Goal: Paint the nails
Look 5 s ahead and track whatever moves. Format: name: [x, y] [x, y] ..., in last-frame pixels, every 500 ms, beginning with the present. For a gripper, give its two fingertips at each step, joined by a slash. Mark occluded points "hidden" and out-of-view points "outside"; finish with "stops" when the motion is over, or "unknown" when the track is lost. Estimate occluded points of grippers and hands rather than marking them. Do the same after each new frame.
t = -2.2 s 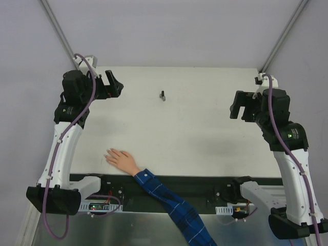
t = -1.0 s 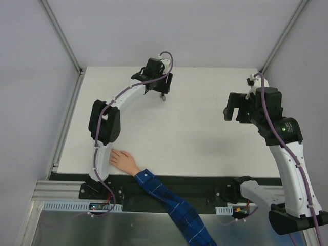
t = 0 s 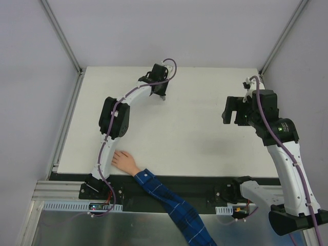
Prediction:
glass nail polish bottle: [162, 97] [157, 102] [152, 113] [152, 123] [153, 123] [153, 123] [153, 123] [157, 125] [162, 126] [161, 125] [160, 124]
black cap with brush: hidden hidden [147, 109] [146, 118] [147, 119] [148, 119] [149, 119] [152, 119] [158, 120] [158, 119] [157, 117]
robot's left gripper: [163, 93]/[165, 93] [157, 91]/[159, 91] [147, 114]/[149, 113] [147, 118]/[149, 117] [148, 119]/[150, 118] [148, 118]/[150, 117] [146, 119]/[151, 116] [143, 119]/[152, 123] [155, 114]/[157, 122] [156, 113]/[155, 120] [158, 113]/[157, 118]
robot's right gripper: [223, 115]/[244, 115] [205, 121]/[224, 116] [162, 128]/[173, 113] [149, 127]/[157, 115] [148, 126]/[154, 116] [149, 125]/[152, 120] [150, 126]/[152, 122] [158, 127]/[160, 124] [159, 132]/[159, 130] [158, 131]/[158, 128] [156, 130]/[156, 128]

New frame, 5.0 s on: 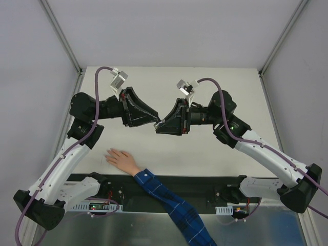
glass nail polish bottle: [159, 124] [157, 121] hidden hidden [159, 120] [152, 119] [147, 112] [150, 114] [148, 113] [147, 113] hidden
black cap with brush: [157, 117] [156, 116] hidden [149, 108] [155, 113] [150, 113] [144, 105] [145, 108] [144, 107] [144, 107] hidden
robot's left gripper: [158, 113]/[157, 117] [158, 110]/[158, 110] [143, 100]/[144, 100] [141, 103]/[154, 103] [154, 108]/[156, 117] [156, 111]/[156, 112] [145, 95]/[146, 95] [143, 102]/[153, 100] [145, 105]/[152, 112] [153, 107]/[154, 108] [150, 96]/[151, 96]
robot's right gripper: [156, 130]/[156, 128] [153, 125]/[154, 122] [145, 109]/[149, 106] [154, 109]/[157, 106] [153, 128]/[153, 125] [151, 127]/[150, 124] [141, 108]/[146, 105] [146, 115]/[150, 111] [154, 119]/[155, 115] [147, 122]/[148, 119] [146, 108]/[150, 105]

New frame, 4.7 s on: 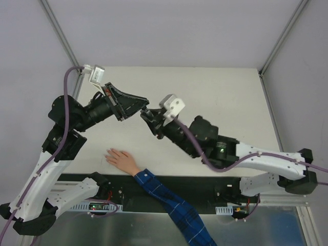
glass nail polish bottle: [147, 113] hidden [158, 112] [156, 114] hidden [158, 107] [158, 114] hidden hidden hidden [162, 115]
black cap with brush: [143, 107] hidden [153, 106] [152, 108] [145, 103] [149, 100] [153, 107] [151, 107] [149, 103] [153, 105] [158, 109]
robot's left gripper: [149, 100]/[150, 101] [148, 99]/[156, 99] [146, 103]/[152, 111] [152, 103]/[155, 108] [147, 95]/[148, 96] [144, 97]/[153, 99] [148, 101]/[153, 108] [158, 105]/[158, 106] [150, 94]/[151, 95] [149, 100]/[157, 103] [156, 102]/[159, 109]
robot's right gripper: [140, 114]/[144, 111] [142, 113]/[145, 110] [152, 117]/[154, 113] [151, 122]/[151, 118] [141, 109]/[145, 106] [146, 111]/[149, 107] [156, 118]/[157, 115] [152, 121]/[153, 118] [147, 106]/[151, 104] [155, 112]/[158, 108] [158, 121]/[159, 118]

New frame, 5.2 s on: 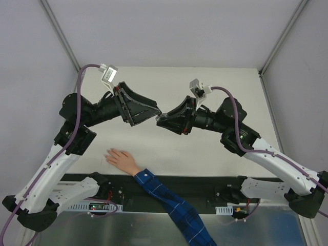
glass nail polish bottle: [162, 117] [160, 114] [164, 111] [167, 110] [165, 114] [163, 114] hidden [167, 109] [165, 111] [165, 109] [170, 106]
black cap with brush: [158, 110] [157, 108] [160, 104] [162, 102] [161, 107] [157, 105] [157, 101] [163, 102] [162, 105] [161, 102] [165, 98]
robot's left gripper: [157, 102]/[160, 109] [163, 105]/[163, 105] [157, 98]/[158, 99] [155, 101]/[160, 106] [161, 103]/[162, 107] [157, 95]/[157, 95] [155, 97]/[160, 98] [160, 101]/[164, 105] [165, 101]/[165, 102] [160, 96]/[161, 96] [159, 99]/[163, 98]
robot's right gripper: [157, 122]/[158, 119] [155, 119]/[157, 116] [153, 110]/[158, 107] [165, 110]/[168, 107] [158, 121]/[159, 118] [151, 109]/[156, 106] [154, 111]/[158, 108] [163, 113]/[165, 109] [161, 118]/[162, 115] [159, 108]/[163, 106] [161, 111]/[165, 107]

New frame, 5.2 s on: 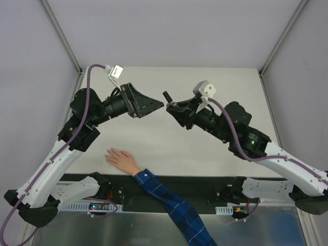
glass nail polish bottle: [172, 105] [167, 111] hidden hidden [167, 112] [169, 117] [168, 123] stops
black cap with brush: [168, 97] [164, 105] [160, 103] [156, 101] [161, 103] [163, 110] [161, 116] [161, 116] [161, 115] [159, 113] [159, 112]
robot's left gripper: [157, 102]/[163, 103] [162, 98]/[164, 102] [163, 100]/[164, 100] [157, 95]/[158, 95] [159, 99]/[164, 99] [158, 102]/[162, 107] [162, 111]/[164, 116] [162, 114]/[163, 117] [162, 112]/[163, 113] [159, 110]/[160, 111] [159, 110]/[160, 111]
robot's right gripper: [167, 108]/[170, 105] [162, 116]/[163, 113] [160, 116]/[161, 113] [157, 108]/[161, 105] [162, 113]/[166, 109] [164, 121]/[167, 117] [164, 126]/[166, 122] stops

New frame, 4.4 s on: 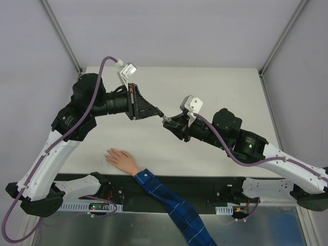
glass nail polish bottle: [168, 121] [167, 121] [167, 121] [167, 121] [167, 121] [166, 120] [174, 123] [190, 119] [210, 92] [207, 89] [205, 86]
black cap with brush: [159, 113] [159, 112] [159, 112] [158, 111] [157, 111] [156, 111] [147, 109] [134, 113] [113, 135] [111, 138] [110, 141]
robot's left gripper: [160, 110]/[160, 111] [159, 110]/[160, 111] [159, 110]/[160, 110] [159, 110]/[159, 110] [158, 109]/[159, 110] [157, 109]/[157, 109] [153, 108]/[154, 108] [133, 109]/[134, 109] [109, 135]/[110, 134] [105, 146]/[106, 145] [105, 147]/[106, 146]
robot's right gripper: [164, 123]/[167, 120] [164, 124]/[166, 120] [163, 124]/[165, 120] [163, 124]/[165, 120] [163, 124]/[165, 120] [162, 124]/[164, 120] [163, 124]/[165, 120] [184, 122]/[187, 119] [204, 94]/[208, 92] [203, 90]/[207, 89] [199, 87]/[203, 85]

